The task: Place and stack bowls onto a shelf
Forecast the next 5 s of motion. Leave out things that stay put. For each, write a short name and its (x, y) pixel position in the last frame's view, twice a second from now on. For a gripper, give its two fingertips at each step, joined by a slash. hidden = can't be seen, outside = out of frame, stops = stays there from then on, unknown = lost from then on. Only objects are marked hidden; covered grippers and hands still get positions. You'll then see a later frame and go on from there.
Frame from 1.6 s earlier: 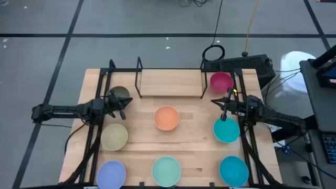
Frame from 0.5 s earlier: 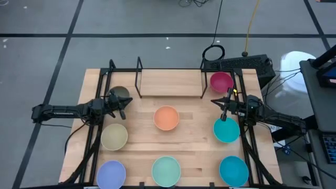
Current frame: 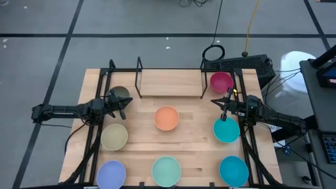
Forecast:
robot's right gripper: (211, 102)/(211, 102) (211, 102)/(211, 102) (211, 101)/(211, 101) (211, 107)/(211, 107) (222, 100)/(222, 100) (211, 101)/(211, 101) (214, 97)/(214, 97) (215, 90)/(215, 90) (208, 90)/(208, 90) (203, 99)/(204, 98) (199, 109)/(200, 107)

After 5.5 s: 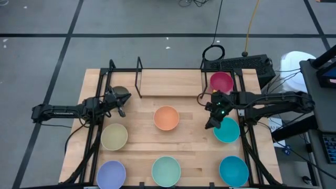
robot's right gripper: (205, 128)/(205, 126) (208, 130)/(209, 130) (212, 131)/(212, 131) (219, 129)/(220, 129) (216, 120)/(216, 120) (209, 110)/(210, 110) (211, 111)/(211, 110) (221, 111)/(221, 111) (221, 114)/(221, 110) (222, 117)/(221, 113) (222, 119)/(221, 116)

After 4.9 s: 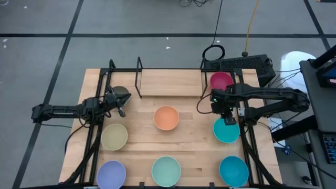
turquoise bowl: (226, 130) (226, 129) (226, 129) (215, 118) (201, 98) (187, 85) (186, 78) (188, 77) (191, 80) stops
robot's right gripper: (221, 118)/(220, 115) (222, 120)/(221, 117) (221, 118)/(220, 117) (212, 104)/(212, 104) (203, 84)/(203, 84) (189, 73)/(189, 73) (191, 68)/(191, 68) (195, 69)/(195, 69) (195, 70)/(195, 70) (198, 74)/(198, 74) (194, 72)/(195, 71)

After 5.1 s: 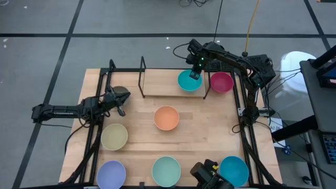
robot's left gripper: (131, 93)/(131, 94) (127, 88)/(128, 89) (119, 80)/(119, 80) (119, 81)/(119, 81) (124, 82)/(124, 83) (127, 78)/(128, 80) (141, 84)/(142, 88) (148, 103)/(147, 107) (154, 115)/(153, 119) (156, 123)/(154, 126) (157, 123)/(155, 125)
robot's right gripper: (194, 72)/(195, 71) (192, 72)/(192, 69) (196, 61)/(197, 58) (199, 58)/(200, 55) (200, 58)/(201, 54) (202, 56)/(204, 52) (208, 51)/(209, 47) (218, 49)/(220, 45) (227, 51)/(230, 47) stops

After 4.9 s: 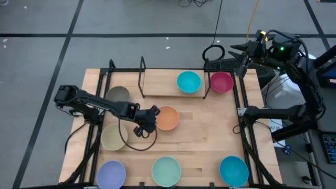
orange bowl: (166, 118) (167, 118) (171, 115) (166, 113) (165, 110) (161, 94) (159, 85) hidden hidden hidden hidden
robot's left gripper: (157, 123)/(155, 126) (157, 122)/(155, 124) (162, 119)/(161, 122) (163, 121)/(161, 124) (161, 121)/(161, 122) (161, 112)/(161, 112) (159, 94)/(159, 95) (158, 89)/(158, 89) (160, 91)/(160, 91) (160, 89)/(161, 91) (161, 84)/(161, 87)

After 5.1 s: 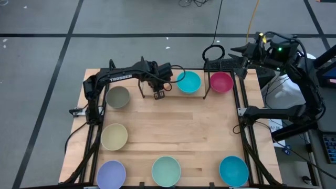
robot's left gripper: (159, 86)/(159, 89) (154, 93)/(154, 96) (148, 83)/(149, 85) (134, 67)/(136, 70) (127, 60)/(129, 63) (124, 57)/(126, 59) stops
robot's right gripper: (228, 54)/(230, 49) (232, 64)/(234, 60) (229, 70)/(231, 67) (224, 71)/(225, 68) (224, 84)/(225, 82) (221, 91)/(221, 88) (219, 93)/(220, 90) (219, 92)/(219, 89) (217, 92)/(218, 90) (215, 90)/(215, 88) (221, 85)/(221, 85)

